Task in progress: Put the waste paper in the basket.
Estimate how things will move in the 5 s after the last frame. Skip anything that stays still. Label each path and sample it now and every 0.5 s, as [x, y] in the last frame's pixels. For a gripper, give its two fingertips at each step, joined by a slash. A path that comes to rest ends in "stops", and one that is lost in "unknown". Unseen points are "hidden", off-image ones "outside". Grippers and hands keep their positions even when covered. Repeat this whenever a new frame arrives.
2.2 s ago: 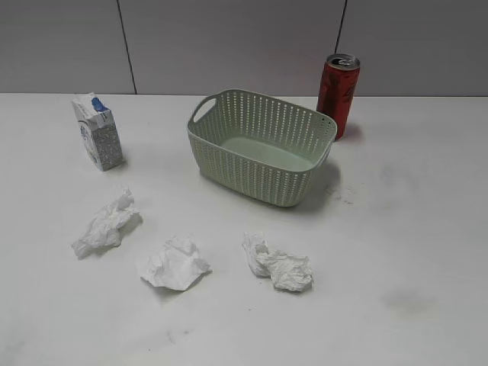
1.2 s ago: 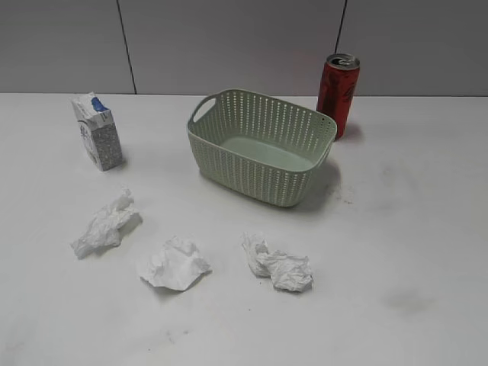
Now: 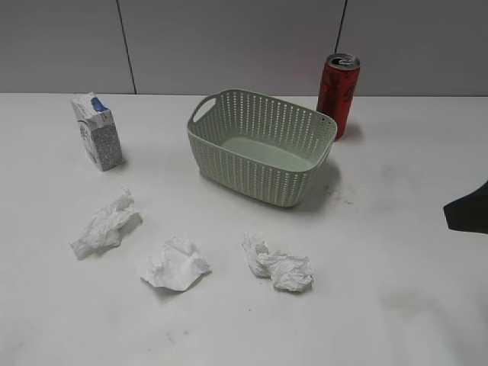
crumpled white paper wad: [278, 265] [278, 265] [278, 265] [277, 259] [274, 222] [264, 123] [255, 33] [253, 43] [251, 54] [250, 64] [248, 74]
robot's right gripper: [456, 216]/outside [366, 242]/[402, 221] [284, 271]/[314, 240] [277, 279]/[297, 244] [293, 265]/[294, 263] [258, 127]/[259, 126] [250, 71]/[251, 71] [233, 134]/[262, 112] [275, 108]/[310, 97] [386, 117]/[426, 112] [452, 152]/outside

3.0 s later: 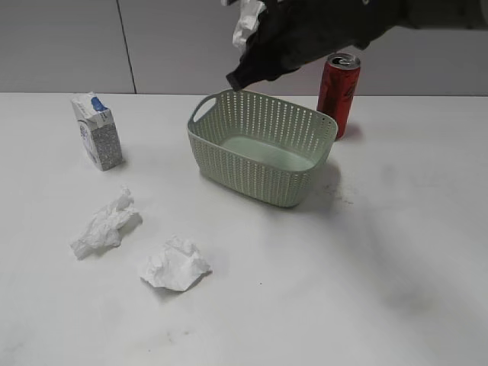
crumpled white paper wad: [255, 32] [253, 42] [251, 53] [250, 63] [248, 73] [246, 84] [245, 94] [243, 105] [241, 115] [240, 125] [238, 136]
robot's left gripper: outside outside outside outside outside outside outside outside outside outside/[34, 171] [66, 212]/[99, 208]
robot's right gripper: [251, 64]/[251, 64] [233, 135]/[262, 112] [266, 109]/[301, 97] [378, 114]/[417, 108] [447, 148]/outside outside outside outside outside stops

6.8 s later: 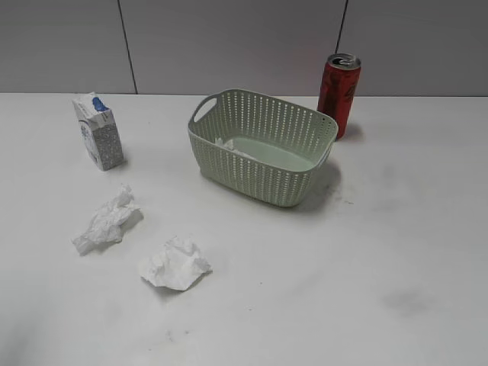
long crumpled white paper: [108, 222] [108, 222] [108, 222] [108, 222] [108, 222] [108, 222] [108, 222] [107, 222] [106, 223] [105, 223] [100, 182]
robot's left gripper: outside outside outside outside outside outside outside [70, 150]/[98, 170] [99, 207]/[124, 223] [104, 221]/[128, 236] [111, 208]/[113, 209]

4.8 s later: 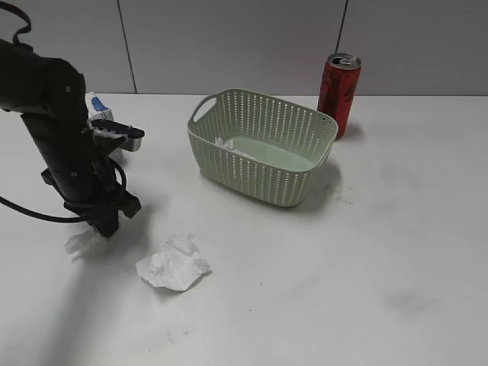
long crumpled white paper: [99, 224] [101, 119] [185, 5] [222, 61] [259, 118] [288, 163] stops
robot's left gripper: [111, 230]/[114, 232] [117, 121]/[119, 122] outside [280, 79]/[283, 81] [256, 121]/[287, 142] [184, 35]/[220, 50] [92, 22]/[132, 32] [114, 84]/[154, 101] [132, 197]/[159, 229] [161, 236]/[184, 270] [160, 254]/[182, 288]

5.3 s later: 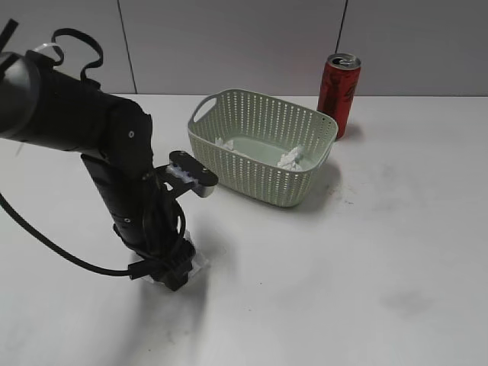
broad crumpled white paper: [173, 262] [165, 258] [188, 174] [232, 70] [262, 84] [269, 152] [273, 156] stops
robot's left gripper: [160, 260]/[179, 290] [165, 276]/[166, 277] [178, 197]/[178, 197] [241, 58]/[241, 58] [260, 90]/[265, 94] [246, 107]/[275, 131] [211, 46]/[244, 65] [49, 68]/[90, 75] outside/[36, 96] outside outside

